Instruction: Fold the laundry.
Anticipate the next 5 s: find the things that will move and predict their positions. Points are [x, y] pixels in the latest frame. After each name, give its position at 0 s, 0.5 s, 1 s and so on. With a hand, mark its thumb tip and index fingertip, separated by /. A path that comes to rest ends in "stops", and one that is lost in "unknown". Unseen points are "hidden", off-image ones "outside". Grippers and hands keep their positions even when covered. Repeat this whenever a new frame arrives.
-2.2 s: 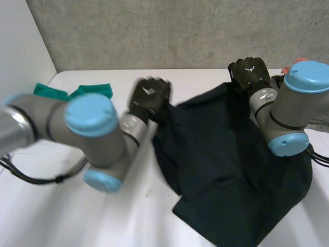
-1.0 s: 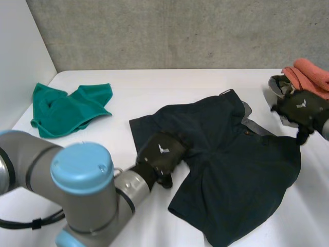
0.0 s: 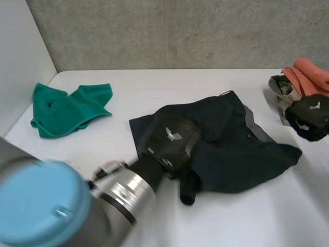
dark navy shorts: [216, 147] [195, 146] [186, 146] [185, 145] [188, 140] [188, 119] [189, 62] [184, 83] [179, 149] [184, 149] [185, 131]
left robot hand: [191, 154]/[200, 139] [138, 146]/[146, 121] [120, 163]/[129, 137] [127, 187]/[137, 166] [129, 167]/[138, 148] [121, 106]/[129, 90] [114, 57]/[121, 44] outside [106, 177]/[117, 154] [120, 136]/[130, 118] [137, 94]/[145, 67]
right robot hand: [301, 131]/[288, 117] [261, 168]/[247, 141] [242, 178]/[228, 151] [238, 171]/[225, 149] [241, 157]/[228, 135] [244, 102]/[234, 84] [247, 58]/[238, 44] outside [247, 171]/[232, 154] [238, 154]/[227, 139] [235, 115]/[226, 99]

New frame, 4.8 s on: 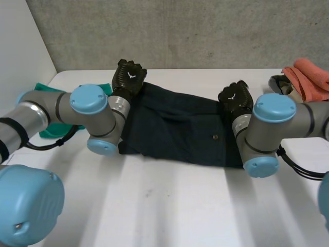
dark navy shorts: [182, 128] [188, 135] [199, 138] [211, 140] [201, 141] [191, 143] [187, 143] [185, 143] [192, 138] [232, 115] [273, 92]
left robot hand: [140, 89]/[145, 75] [132, 101]/[145, 55] [129, 113]/[142, 63] [125, 125]/[138, 72] [148, 133]/[160, 83] [170, 142]/[182, 95] [181, 140]/[200, 94] [188, 136]/[216, 89] [194, 131]/[230, 82] [192, 122]/[229, 69] [190, 114]/[228, 55]
right robot hand: [226, 111]/[220, 98] [249, 121]/[236, 101] [258, 122]/[247, 104] [267, 122]/[258, 107] [242, 133]/[232, 103] [216, 144]/[207, 100] [206, 149]/[196, 109] [200, 153]/[188, 121] [194, 157]/[182, 131] outside outside

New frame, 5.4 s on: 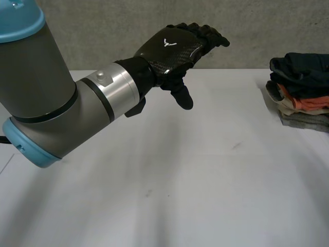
green towel: hidden hidden [69, 110] [69, 110] [94, 85] [159, 116] [194, 145] [192, 141] [193, 116] [205, 93] [213, 107]
left robot hand: [189, 107]/[227, 44] [201, 107]/[244, 37] [180, 78]/[209, 13] [86, 112]/[99, 77] [94, 77]/[102, 54] [154, 109]/[168, 77] [152, 135]/[167, 101] [129, 132]/[144, 104] [142, 137]/[154, 111] [153, 146]/[163, 121] [151, 156]/[163, 126]
right robot hand: outside outside outside [238, 168]/[216, 124] [241, 167]/[223, 122] [259, 154]/[249, 108] [257, 175]/[240, 129] [241, 170]/[222, 134] [235, 97]/[223, 75] [236, 45]/[228, 27] [241, 50]/[232, 30]

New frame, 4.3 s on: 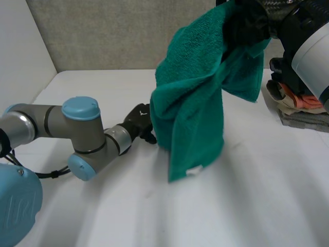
green towel: [202, 87] [210, 101] [219, 101] [207, 98] [181, 124] [171, 118] [162, 112] [162, 122] [161, 121] [170, 150] [170, 62]
left robot hand: [154, 142]/[163, 118] [152, 152]/[163, 124] [160, 161]/[170, 132] [135, 128]/[137, 110] [78, 83]/[77, 74] [87, 102]/[89, 87] [96, 121]/[100, 100] [92, 141]/[96, 121] [89, 136]/[93, 119] [75, 171]/[88, 153] [52, 49]/[58, 36]
right robot hand: [234, 44]/[226, 26] [239, 48]/[230, 29] [249, 40]/[241, 21] [268, 63]/[257, 43] [272, 123]/[258, 98] [254, 120]/[242, 97] [236, 117]/[226, 97] [240, 144]/[228, 122] [241, 147]/[229, 125] [268, 185]/[247, 166] [285, 49]/[276, 37]

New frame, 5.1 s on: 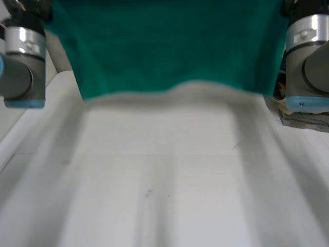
green towel: [170, 39] [166, 82] [163, 125] [172, 166] [172, 151] [172, 151] [171, 150] [174, 149] [183, 147] [171, 156] [172, 159]
left robot hand: [47, 16]/[51, 5] [63, 74]/[68, 58] [79, 132]/[84, 111] [59, 193]/[75, 173] [97, 123]/[102, 111] [96, 132]/[105, 109] [95, 140]/[108, 106] [93, 143]/[108, 100] [89, 138]/[103, 89] [88, 133]/[100, 82] [116, 142]/[135, 92]
right robot hand: [288, 13]/[282, 3] [266, 81]/[258, 65] [245, 148]/[233, 127] [283, 198]/[259, 178] [260, 135]/[249, 121] [263, 150]/[251, 129] [267, 166]/[254, 137] [255, 160]/[241, 130] [218, 121]/[207, 101] [147, 144]/[134, 129] [210, 167]/[196, 147]

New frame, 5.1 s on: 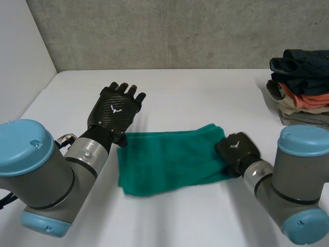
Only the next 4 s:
dark navy shorts: [306, 72] [306, 72] [306, 72] [306, 72] [306, 72] [306, 72] [306, 72] [307, 74] [309, 81]
green towel: [173, 159] [157, 165] [161, 167] [161, 167] [158, 167] [155, 144] [180, 102] [297, 19] [314, 59]
left robot hand: [123, 144]/[143, 95] [100, 136]/[111, 83] [149, 168]/[156, 114] [134, 167]/[141, 117] [173, 134]/[208, 76] [171, 128]/[205, 69] [169, 118]/[202, 58] [165, 106]/[200, 41] [171, 119]/[207, 56]
right robot hand: [230, 170]/[217, 148] [126, 183]/[112, 171] [182, 164]/[166, 118] [198, 163]/[178, 120] [183, 202]/[155, 160] [171, 158]/[156, 127] [193, 101]/[187, 80] [316, 11]/[306, 0] outside

